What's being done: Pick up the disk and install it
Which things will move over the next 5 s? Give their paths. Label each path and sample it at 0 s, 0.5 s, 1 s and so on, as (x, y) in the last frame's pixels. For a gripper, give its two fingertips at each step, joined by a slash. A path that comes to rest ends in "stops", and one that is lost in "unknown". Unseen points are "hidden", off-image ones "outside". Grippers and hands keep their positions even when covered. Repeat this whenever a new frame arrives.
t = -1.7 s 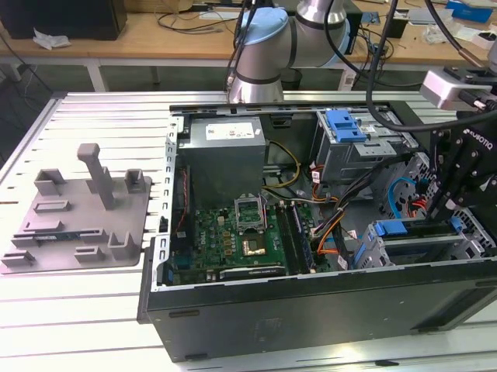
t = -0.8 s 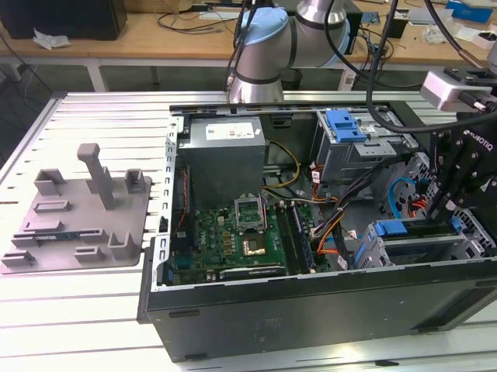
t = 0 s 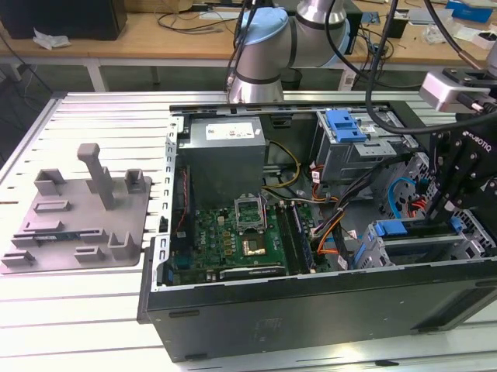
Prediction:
gripper: (434, 214)/(436, 218) (433, 214)/(436, 218) (433, 215)/(436, 219) (433, 217)/(435, 221) (432, 218)/(435, 222) (431, 212)/(439, 223) (436, 202)/(447, 217) (442, 195)/(453, 210) (444, 191)/(456, 205) stops

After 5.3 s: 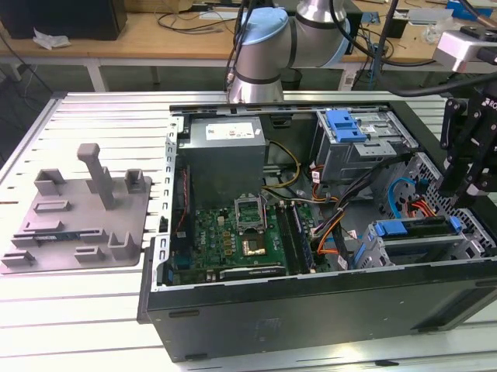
gripper: (445, 191)/(457, 206) (444, 191)/(456, 205) (439, 181)/(451, 193) (434, 176)/(446, 187) (422, 179)/(434, 189) (418, 179)/(429, 189) (415, 179)/(424, 189) (414, 180)/(423, 190) (413, 182)/(422, 191) (416, 187)/(418, 189) (416, 188)/(419, 190)

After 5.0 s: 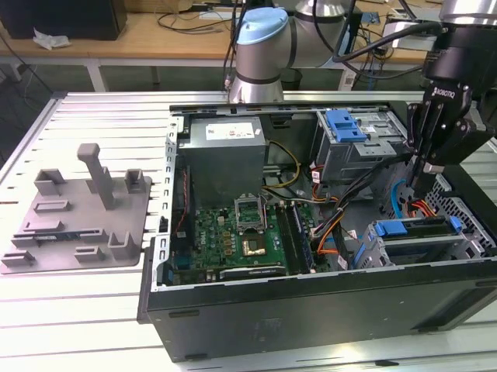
gripper: (416, 188)/(419, 190) (417, 189)/(419, 191) (417, 193)/(420, 195) (419, 197)/(421, 199) (422, 200)/(424, 203) (424, 200)/(426, 203) (423, 201)/(424, 204) (421, 203)/(423, 206) stops

